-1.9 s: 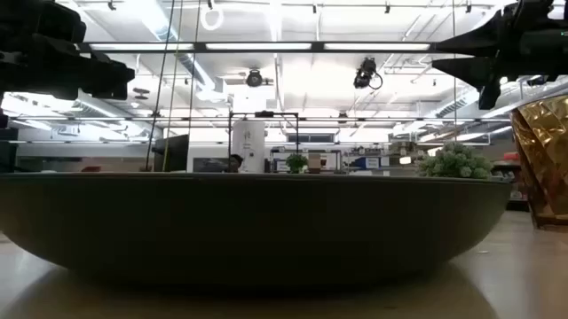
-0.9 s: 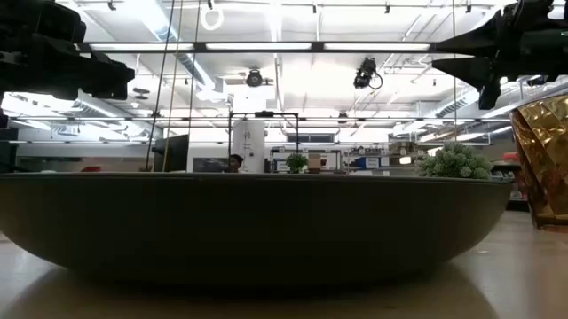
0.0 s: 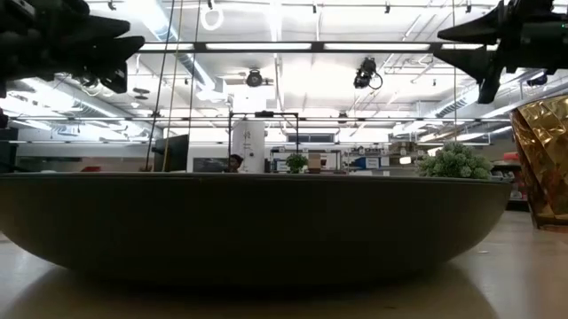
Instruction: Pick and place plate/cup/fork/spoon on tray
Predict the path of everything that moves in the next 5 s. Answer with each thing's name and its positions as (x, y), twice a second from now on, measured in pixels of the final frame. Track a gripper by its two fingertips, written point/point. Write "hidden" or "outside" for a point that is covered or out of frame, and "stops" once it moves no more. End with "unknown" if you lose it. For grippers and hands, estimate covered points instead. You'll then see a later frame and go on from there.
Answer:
gold faceted cup: (563, 163) (563, 163) (563, 163) (563, 163) (563, 163) (563, 163) (548, 163) (528, 163) (482, 160) (445, 158) (440, 158)
robot's left gripper: (144, 41)/(131, 28) (157, 50)/(156, 43) (172, 51)/(169, 41) (216, 73)/(216, 58) (260, 71)/(265, 57) (273, 82)/(278, 71) (272, 87)/(276, 74) (268, 83)/(272, 66) (266, 83)/(271, 64) (275, 90)/(282, 71) (312, 103)/(325, 86)
robot's right gripper: (438, 35)/(435, 52) (434, 46)/(433, 56) (428, 55)/(426, 67) (456, 82)/(457, 91) (540, 115)/(538, 119) outside outside outside (550, 170)/(533, 176) (487, 159)/(476, 166) (501, 122)/(490, 129)

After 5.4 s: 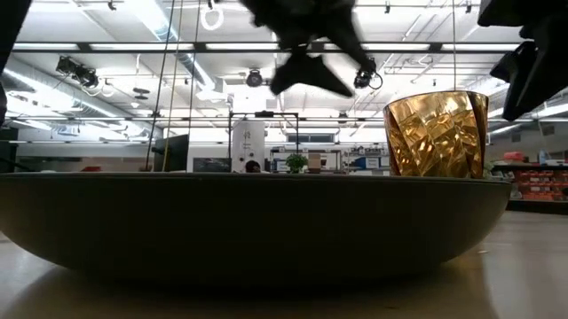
gold faceted cup: (437, 159) (437, 159) (432, 158) (427, 146) (425, 129) (416, 122) (377, 154) (360, 170) (359, 174) stops
robot's left gripper: (357, 95)/(377, 70) (381, 116)/(408, 93) (378, 129)/(396, 118) (382, 137)/(393, 130) (401, 124)/(403, 123) (382, 114)/(383, 114) (355, 149)/(356, 148) (346, 158)/(348, 157) (342, 156)/(350, 155) (332, 141)/(337, 138) (335, 167)/(342, 167)
robot's right gripper: (517, 113)/(504, 120) (520, 112)/(507, 118) (522, 112)/(509, 118) (521, 112)/(509, 118) (523, 110)/(510, 117) (509, 91)/(499, 95) (455, 97)/(454, 99) (428, 94)/(428, 97) stops

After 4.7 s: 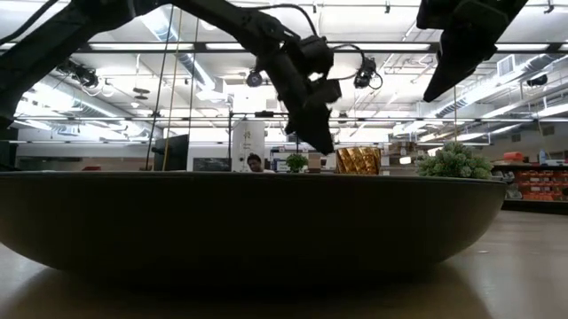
gold faceted cup: (359, 175) (365, 175) (380, 175) (382, 175) stops
robot's left gripper: (329, 155)/(334, 153) (340, 170)/(347, 171) (345, 171)/(354, 172) (352, 160)/(362, 160) (357, 156)/(366, 156) (346, 156)/(350, 156) (256, 138)/(256, 132) (201, 147)/(195, 143) (185, 173)/(186, 170) (172, 196)/(175, 192) (177, 195)/(179, 193)
robot's right gripper: (426, 96)/(426, 99) (427, 94)/(427, 97) (429, 82)/(428, 87) (428, 69)/(426, 75) (428, 69)/(427, 75) (427, 70)/(425, 74) (430, 75)/(426, 80) (434, 71)/(429, 76) (432, 67)/(428, 73) stops

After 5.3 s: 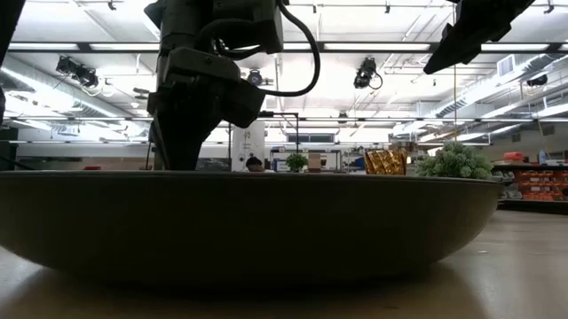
dark round plate: (234, 229) (257, 208) (279, 187) (308, 159) (324, 151) (328, 170) (335, 183) (346, 185) (358, 185) (363, 186) (367, 189)
robot's left gripper: (180, 194)/(181, 193) (192, 194)/(192, 194) (218, 170)/(218, 170) (249, 151)/(249, 151) (268, 148)/(268, 148) (272, 167)/(272, 167) (286, 176)/(286, 176) (291, 178)/(291, 177) (300, 177)/(300, 177) (302, 177)/(307, 175) (274, 175)/(278, 173)
robot's right gripper: (431, 64)/(427, 71) (431, 64)/(427, 71) (433, 65)/(428, 72) (433, 65)/(429, 72) (430, 71)/(426, 77) (424, 72)/(422, 79) (426, 72)/(423, 79) (426, 72)/(423, 79) (423, 69)/(420, 76) (420, 65)/(417, 73) (416, 55)/(413, 65)

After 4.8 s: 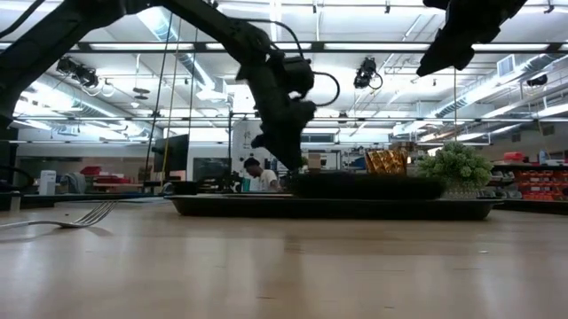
dark round plate: (366, 187) (369, 192) (383, 195) stops
metal fork: (37, 222) (37, 222) (37, 222) (37, 222) (37, 222) (37, 222) (37, 222) (37, 222) (37, 222) (45, 221) (73, 213)
robot's left gripper: (294, 170)/(300, 167) (274, 193)/(277, 193) (285, 188)/(288, 187) (233, 147)/(239, 143) (166, 141)/(173, 141) (93, 182)/(95, 183) (55, 192)/(55, 192) (28, 201)/(41, 202) (2, 230)/(31, 233) (18, 237)/(23, 237) (51, 227)/(54, 227)
robot's right gripper: (423, 64)/(419, 73) (416, 51)/(412, 61) (420, 48)/(415, 58) (407, 54)/(403, 61) (417, 47)/(409, 55) (431, 39)/(419, 50) (435, 38)/(422, 48) (437, 38)/(423, 49) (440, 36)/(426, 47) (438, 33)/(424, 44) (438, 31)/(424, 43)

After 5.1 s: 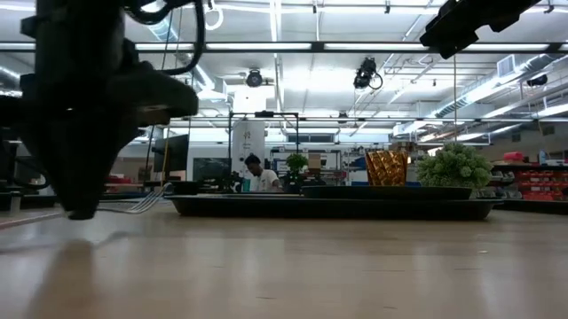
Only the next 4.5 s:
metal fork: (78, 211) (165, 176) (237, 166) (250, 184) (251, 193) (253, 199) stops
robot's left gripper: (69, 220)/(73, 220) (158, 181)/(161, 180) (244, 165)/(246, 165) (252, 202)/(255, 201) (246, 195)/(261, 192) (211, 124)/(228, 113) (78, 128)/(93, 127) outside outside outside
robot's right gripper: (438, 31)/(424, 43) (436, 27)/(422, 39) (426, 27)/(414, 38) (415, 14)/(404, 27) (419, 12)/(407, 25) (421, 18)/(409, 30) (431, 12)/(417, 25) (430, 0)/(415, 16) stops

